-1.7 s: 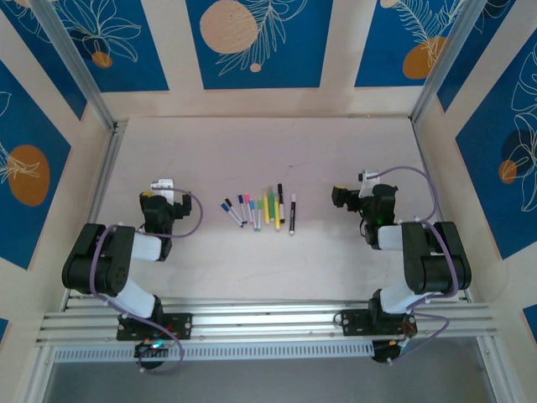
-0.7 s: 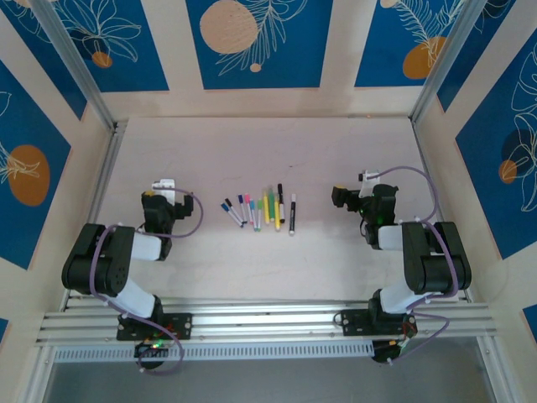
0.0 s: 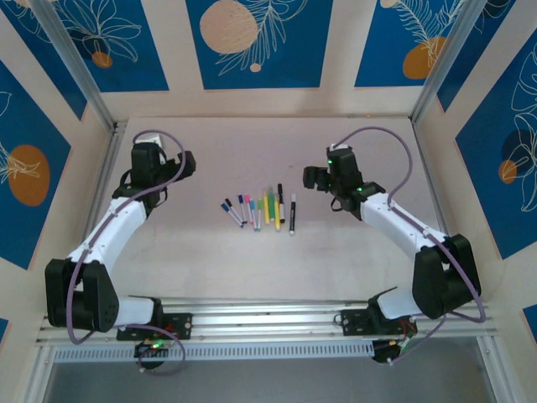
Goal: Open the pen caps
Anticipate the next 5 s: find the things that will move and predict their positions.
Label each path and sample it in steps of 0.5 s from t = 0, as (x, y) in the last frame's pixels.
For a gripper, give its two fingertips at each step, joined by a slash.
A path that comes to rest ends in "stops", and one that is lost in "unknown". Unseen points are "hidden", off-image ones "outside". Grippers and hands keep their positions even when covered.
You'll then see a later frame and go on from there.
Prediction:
black marker with white end: (292, 216) (292, 216) (292, 216) (292, 216) (292, 216) (294, 216) (294, 215) (294, 210) (274, 203) (266, 204) (261, 206)
white pen cap: (294, 198) (294, 198) (294, 198) hidden hidden hidden hidden (293, 190) (271, 182) (262, 184) (256, 186)
robot's left gripper: (160, 167)/(188, 158) (208, 180)/(229, 168) (223, 178)/(244, 168) (223, 179)/(244, 169) (225, 183)/(245, 173) (227, 184)/(246, 175) (229, 186)/(249, 177) (234, 187)/(253, 180) (243, 185)/(254, 181) (248, 184)/(258, 180) (251, 186)/(261, 182)
robot's right gripper: (312, 172)/(341, 173) (301, 195)/(318, 197) (295, 217)/(306, 218) (291, 219)/(301, 220) (291, 223)/(299, 224) (291, 221)/(298, 222) (295, 220)/(298, 220) (294, 216)/(296, 216) (273, 210)/(275, 210) (267, 214)/(269, 214) (257, 213)/(259, 213)

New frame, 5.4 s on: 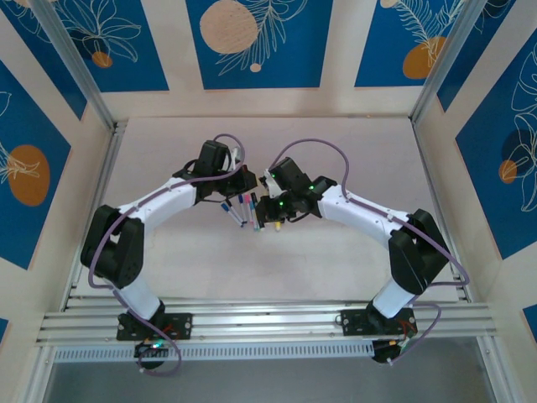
black marker with white end: (257, 207) (255, 210) (270, 230) (321, 209) (354, 186) (358, 181) (358, 182) (359, 185) stops
white pen cap: (253, 188) hidden hidden hidden (159, 172) (161, 174) (160, 177) (162, 179) (164, 179) (164, 179) hidden
robot's left gripper: (258, 184)/(258, 184) (253, 186)/(254, 185) (236, 156)/(238, 155) (187, 158)/(189, 157) (159, 167)/(161, 166) (160, 173)/(162, 172) (158, 177)/(162, 176) (156, 178)/(164, 176) (154, 168)/(164, 166) (167, 145)/(178, 141) (221, 174)/(231, 172)
robot's right gripper: (258, 216)/(260, 216) (256, 220)/(257, 220) (266, 251)/(268, 251) (325, 214)/(326, 214) (355, 185)/(356, 185) (358, 183)/(359, 183) (357, 185)/(359, 185) (354, 186)/(361, 188) (350, 181)/(362, 185) (323, 163)/(337, 165) (285, 208)/(295, 208)

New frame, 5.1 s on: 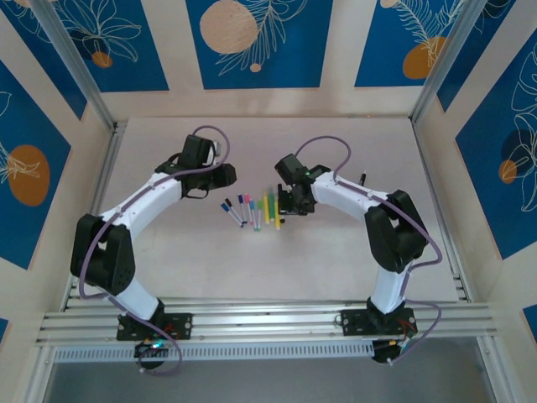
white marker with black end: (281, 205) (281, 205) (281, 205) (285, 205) (285, 204) (279, 202) (271, 199) (265, 196) stops
black pen cap: (280, 189) (280, 189) hidden hidden hidden hidden hidden (260, 179) (258, 178) (255, 178) (255, 175)
robot's left gripper: (224, 179)/(234, 176) (230, 184)/(239, 182) (231, 185)/(240, 183) (232, 184)/(241, 182) (232, 184)/(240, 182) (238, 182)/(247, 179) (246, 180)/(254, 176) (249, 179)/(257, 175) (254, 179)/(259, 176) (259, 176)/(260, 175) (260, 177)/(261, 176)
robot's right gripper: (285, 210)/(294, 211) (279, 213)/(289, 213) (280, 212)/(288, 212) (281, 211)/(289, 211) (285, 211)/(288, 210) (287, 213)/(289, 213) (270, 207)/(272, 206) (264, 205)/(267, 204) (258, 203)/(260, 203) stops

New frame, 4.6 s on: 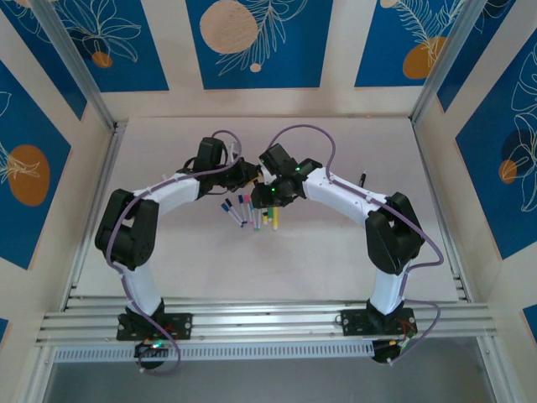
white marker with black end: (260, 195) (262, 200) (264, 205) (285, 200) (319, 189) (327, 186) (328, 186) (331, 186) (343, 185) (351, 185) (352, 186)
black pen cap: (255, 178) (254, 174) (254, 171) hidden hidden hidden (173, 177) stops
robot's left gripper: (260, 176)/(261, 175) (260, 177)/(261, 176) (259, 176)/(261, 175) (233, 153)/(235, 152) (204, 163)/(205, 162) (176, 176)/(178, 176) (170, 179)/(174, 178) (169, 178)/(175, 177) (167, 159)/(174, 157) (178, 162)/(185, 160) (181, 160)/(188, 158)
robot's right gripper: (256, 203)/(264, 202) (259, 206)/(260, 206) (260, 207)/(262, 207) (272, 242)/(274, 241) (318, 198)/(320, 199) (327, 192)/(329, 192) (326, 190)/(329, 191) (327, 193)/(330, 193) (342, 191)/(345, 192) (348, 192)/(352, 193) (347, 191)/(356, 193)

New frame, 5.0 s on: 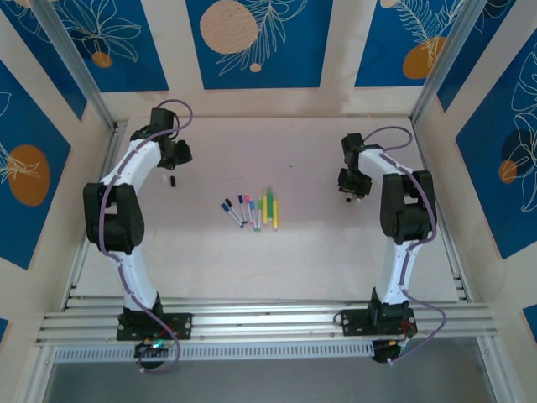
yellow highlighter: (275, 213) (275, 213) (275, 213) (275, 213) (276, 213) (278, 213) (281, 214) (275, 208) (263, 197) (258, 193) (257, 193)
translucent yellow pen cap: (275, 197) (275, 197) hidden hidden hidden hidden hidden (265, 185) (260, 180) (254, 176) (253, 175)
robot's left gripper: (181, 160)/(188, 158) (195, 165)/(209, 161) (213, 178)/(236, 169) (221, 173)/(243, 163) (221, 176)/(241, 167) (222, 177)/(241, 168) (224, 177)/(243, 169) (230, 177)/(250, 169) (242, 180)/(260, 172) (255, 177)/(262, 174) (260, 174)/(261, 173)
robot's right gripper: (347, 191)/(356, 194) (293, 183)/(302, 183) (271, 206)/(279, 206) (270, 212)/(277, 211) (273, 220)/(280, 219) (275, 221)/(282, 220) (279, 220)/(279, 220) (280, 217)/(280, 217) (265, 208)/(265, 208) (260, 202)/(260, 202) (260, 202)/(261, 202)

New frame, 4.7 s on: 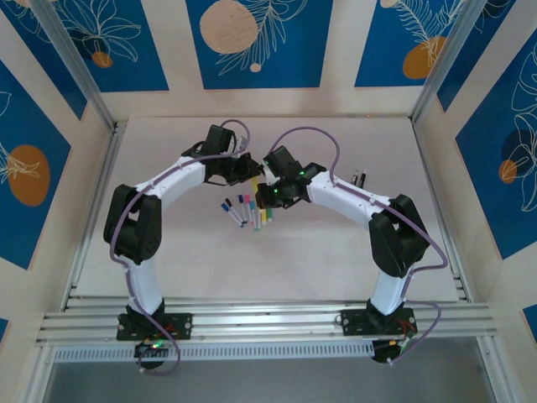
yellow highlighter: (257, 193) (258, 194) (259, 194) (259, 228) (288, 203) (330, 188) (340, 187) (343, 188) stops
translucent yellow pen cap: (253, 175) (253, 175) (254, 175) hidden hidden hidden hidden (182, 185) (182, 184) (182, 184) hidden
robot's left gripper: (260, 175)/(260, 175) (261, 173)/(262, 173) (260, 174)/(262, 173) (247, 153)/(249, 152) (221, 148)/(223, 148) (188, 171)/(190, 170) (185, 183)/(187, 182) (179, 187)/(182, 186) (172, 185)/(184, 182) (174, 167)/(187, 162) (217, 166)/(229, 162)
robot's right gripper: (260, 202)/(260, 202) (256, 203)/(265, 202) (259, 200)/(259, 200) (259, 227)/(260, 227) (284, 213)/(286, 213) (329, 193)/(331, 193) (338, 191)/(340, 191) (342, 191)/(343, 192) (340, 190)/(349, 192) (330, 172)/(340, 174) (275, 185)/(288, 185)

